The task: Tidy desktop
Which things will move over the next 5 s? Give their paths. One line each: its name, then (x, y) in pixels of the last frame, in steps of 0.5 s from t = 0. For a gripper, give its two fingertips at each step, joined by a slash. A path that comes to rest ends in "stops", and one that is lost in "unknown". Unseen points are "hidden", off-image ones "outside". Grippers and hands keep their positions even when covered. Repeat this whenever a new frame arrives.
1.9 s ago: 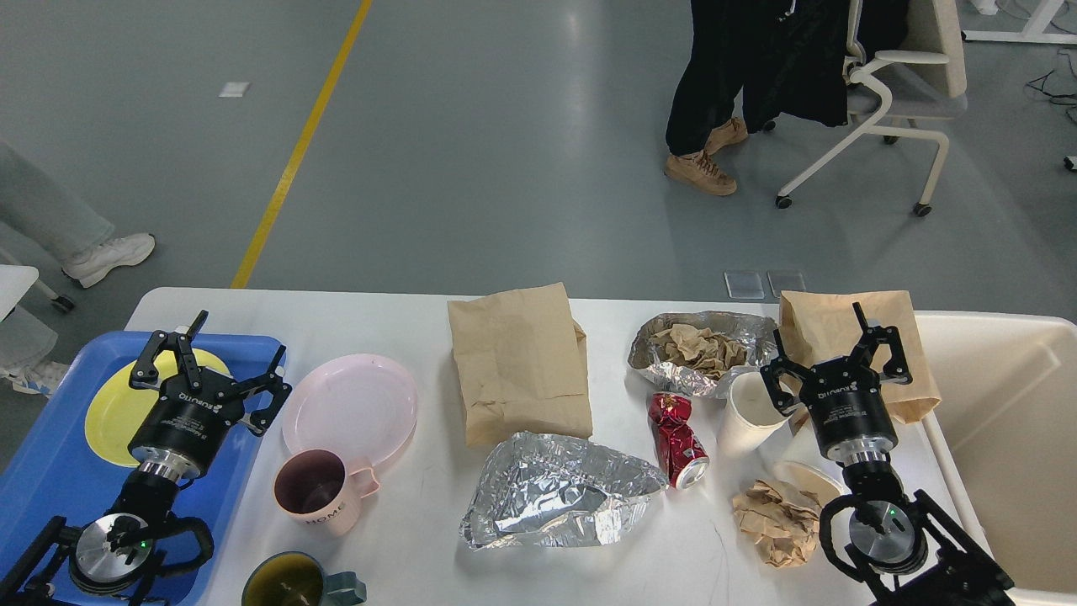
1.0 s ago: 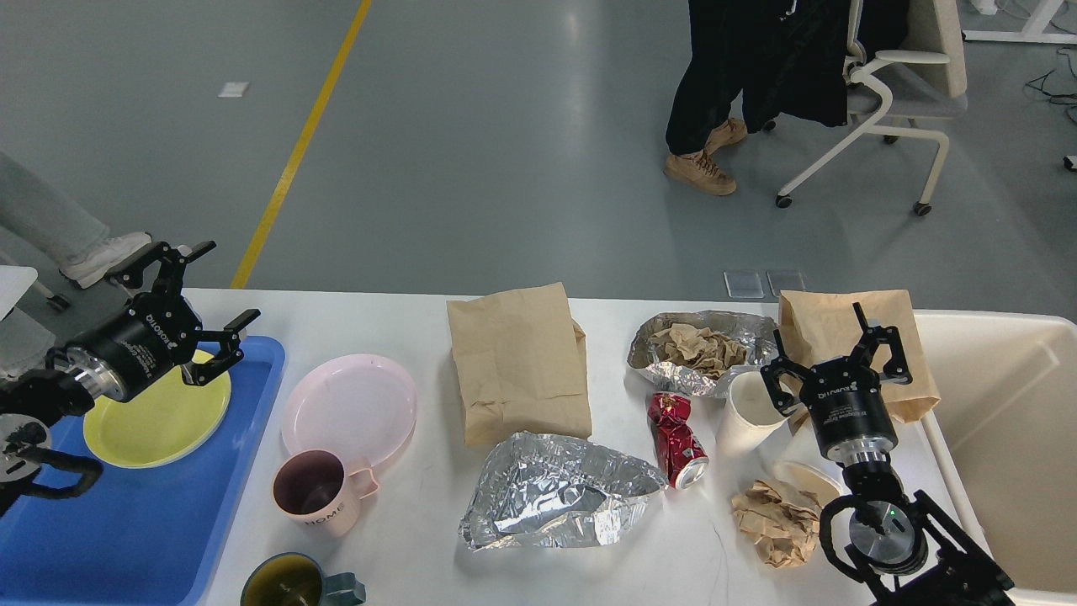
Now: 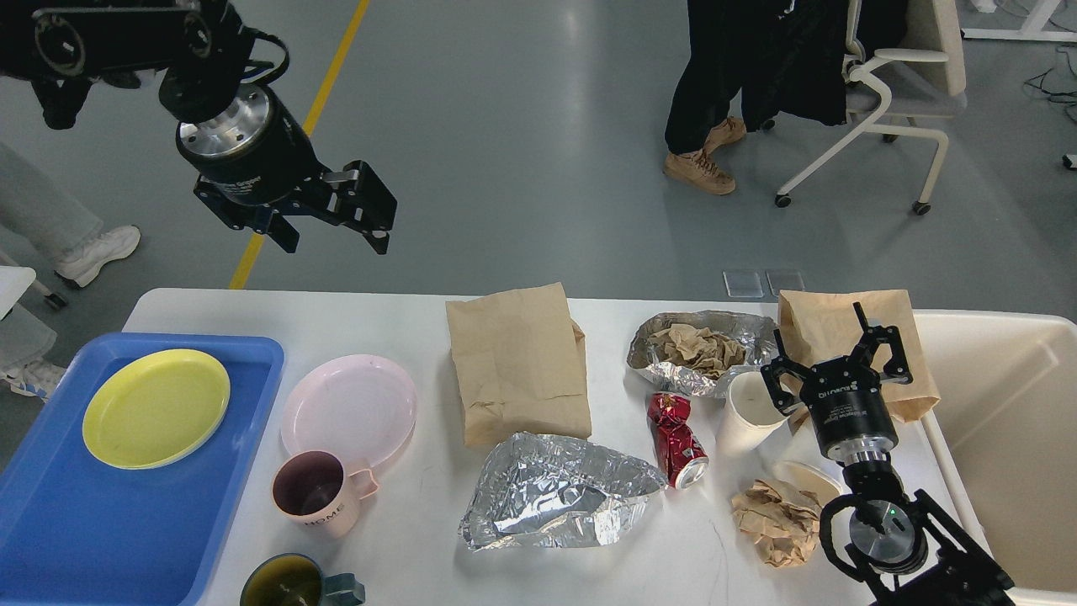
robot's left gripper: (374, 246)/(292, 244) (406, 350)/(293, 357) (365, 347)/(251, 365) (395, 355)/(290, 381) (406, 342)/(299, 351) (397, 351)/(303, 371) (332, 419)/(252, 435) (302, 456)/(235, 479) (293, 479)/(219, 506) (306, 479)/(236, 506) (306, 488)/(263, 505)

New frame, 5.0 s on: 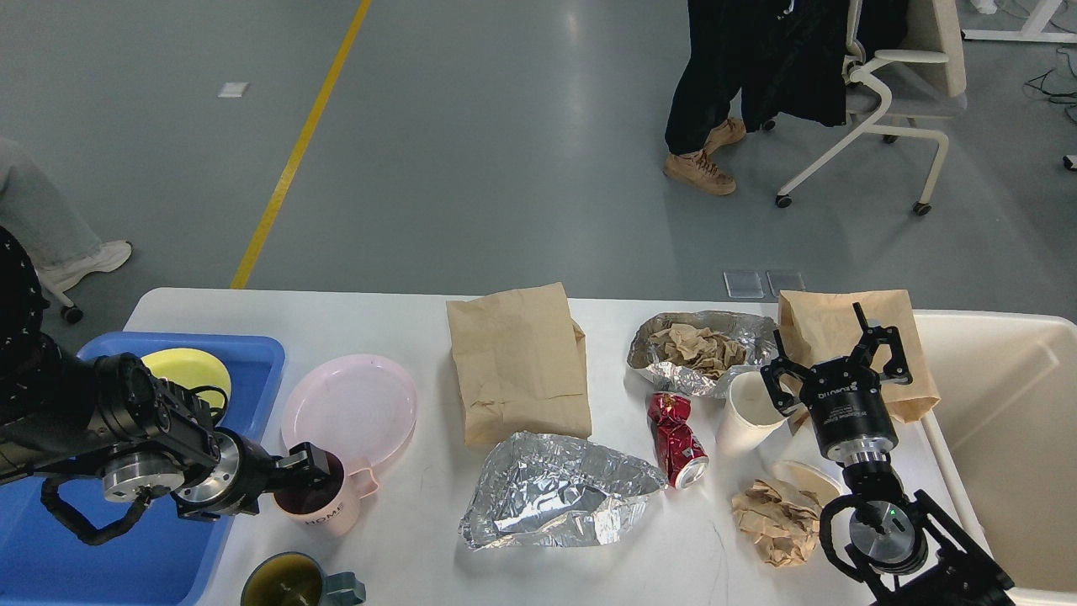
pink HOME mug: (321, 493) (316, 503) (311, 509) (253, 406) (183, 355) (53, 438) (18, 494) (27, 516) (32, 532) stops
robot's left gripper: (307, 488)/(262, 505) (276, 516)/(276, 516) (269, 529)/(269, 529) (200, 417)/(200, 417) (140, 362)/(140, 362) outside outside outside outside outside (15, 341)/outside

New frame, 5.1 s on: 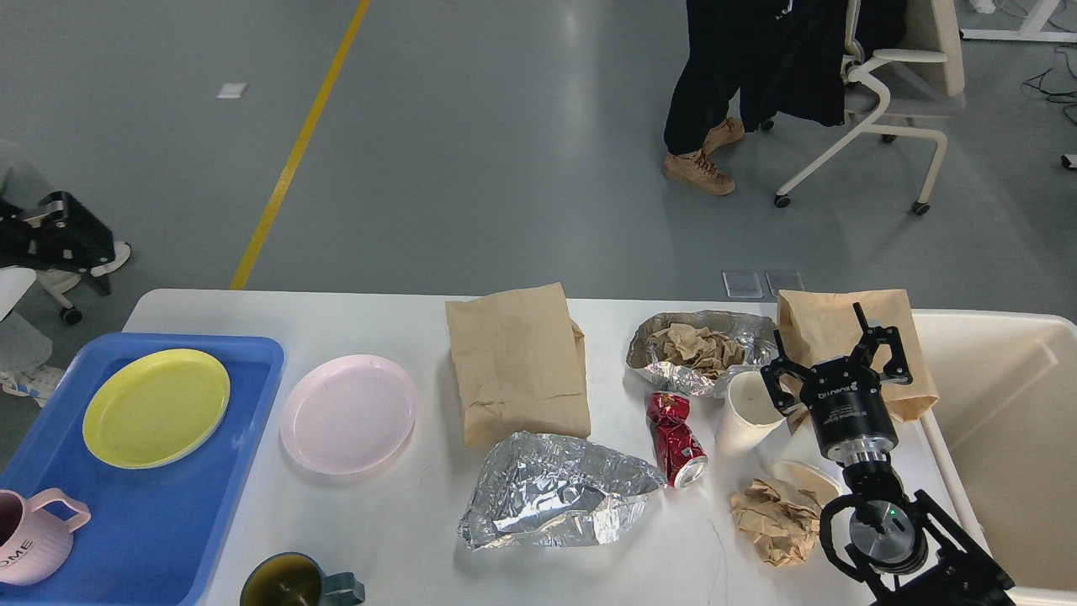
dark green HOME mug: (294, 584) (294, 584) (294, 584) (294, 584) (294, 584) (294, 584) (295, 584) (296, 581) (247, 550) (183, 400) (105, 384)
robot's left gripper: (82, 293)/outside (344, 323)/(230, 332) (302, 328)/(188, 341) (251, 465)/(158, 490) (247, 580)/(169, 598) (282, 593)/(218, 603) (275, 601)/(242, 604) outside (201, 576)/(201, 576) (125, 400)/(125, 400) (43, 399)/(43, 399)

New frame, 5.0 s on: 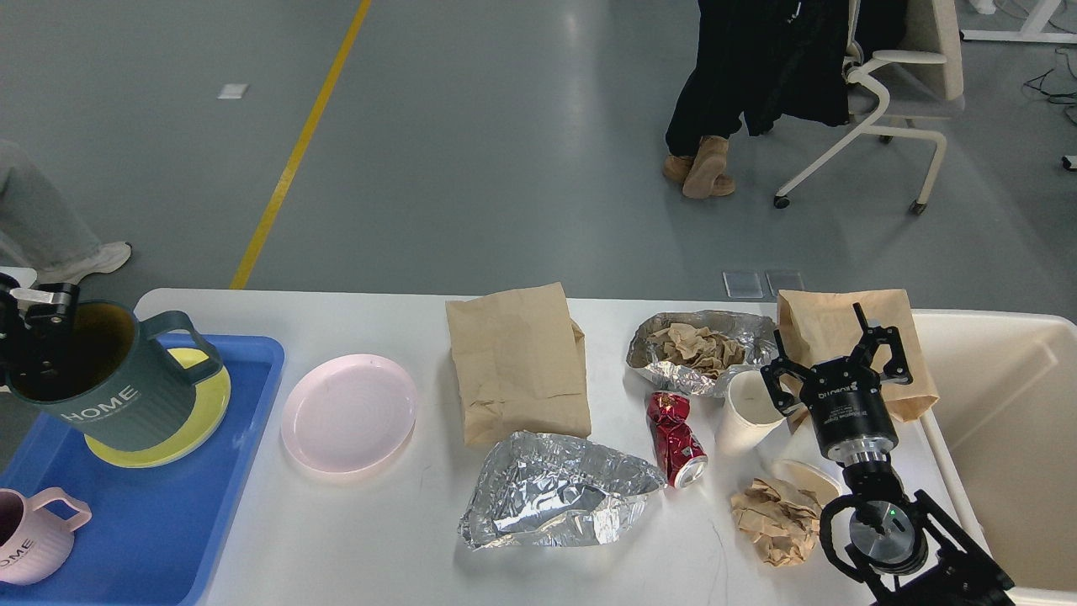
dark green HOME mug: (111, 377) (52, 453) (90, 494) (125, 527) (132, 531) stops
robot's left gripper: (56, 393)/(56, 393) outside (59, 535)/(59, 535) (76, 549)/(76, 549) (126, 535)/(55, 562) (119, 535)/(36, 567) (108, 521)/(19, 555) (212, 383)/(115, 408) (346, 361)/(238, 375) (311, 365)/(226, 396) (303, 431)/(252, 485)

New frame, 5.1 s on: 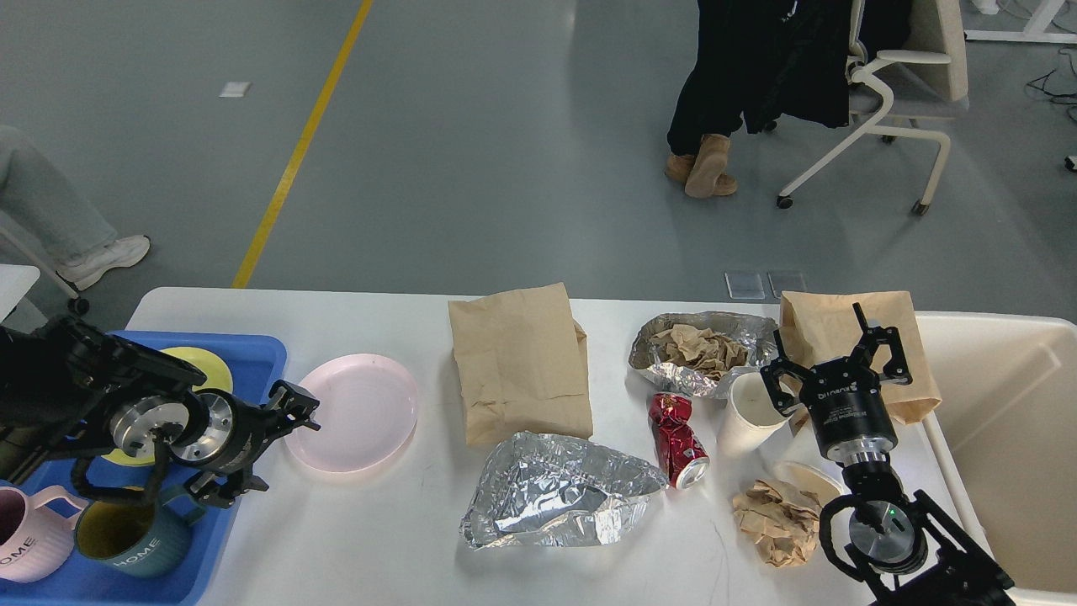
pink plate: (348, 414) (348, 414) (348, 414) (348, 415) (349, 419) (357, 424) (336, 391) (319, 345) (216, 359) (114, 372) (112, 383)
robot's left gripper: (313, 431)/(265, 486) (308, 420)/(266, 471) (324, 430)/(295, 464) (317, 454)/(302, 471) (303, 473)/(303, 473) (309, 477)/(309, 477) (278, 441)/(278, 441) (246, 400)/(246, 400) (128, 388)/(128, 388) (29, 415)/(29, 415) (54, 439)/(54, 439)

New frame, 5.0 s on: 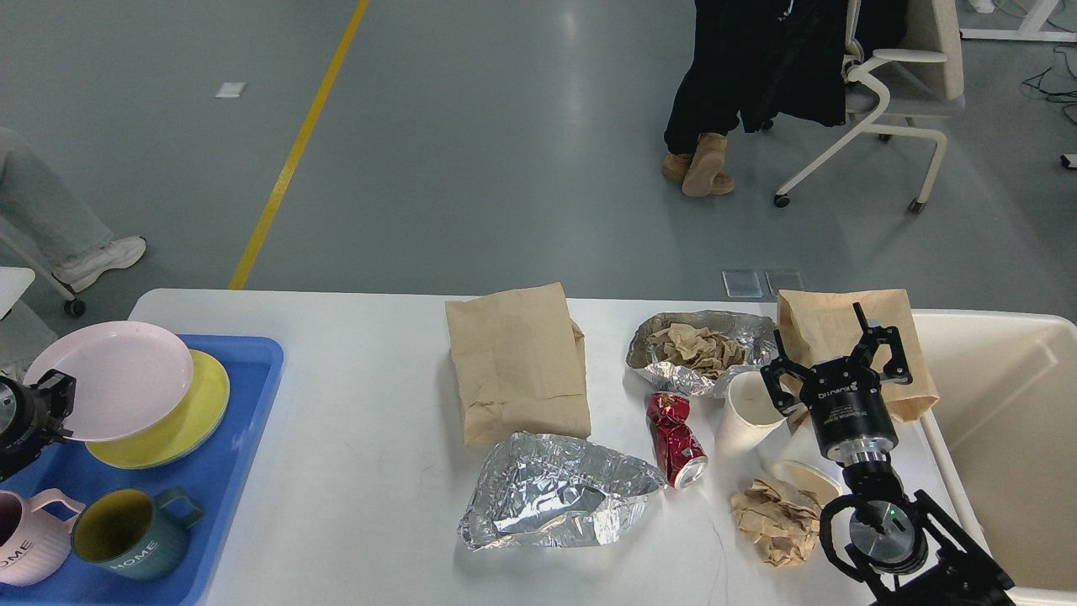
pink plate: (109, 382) (145, 396) (152, 399) stops
robot's left gripper: (54, 439)/(54, 439) (98, 453)/(98, 453) (101, 420)/(65, 471) (131, 326)/(111, 391) (199, 209)/(262, 246) (204, 243)/(279, 272) (211, 256)/(285, 285) (244, 243)/(315, 274) (256, 282)/(325, 310) (237, 297)/(309, 322) (234, 295)/(306, 320)

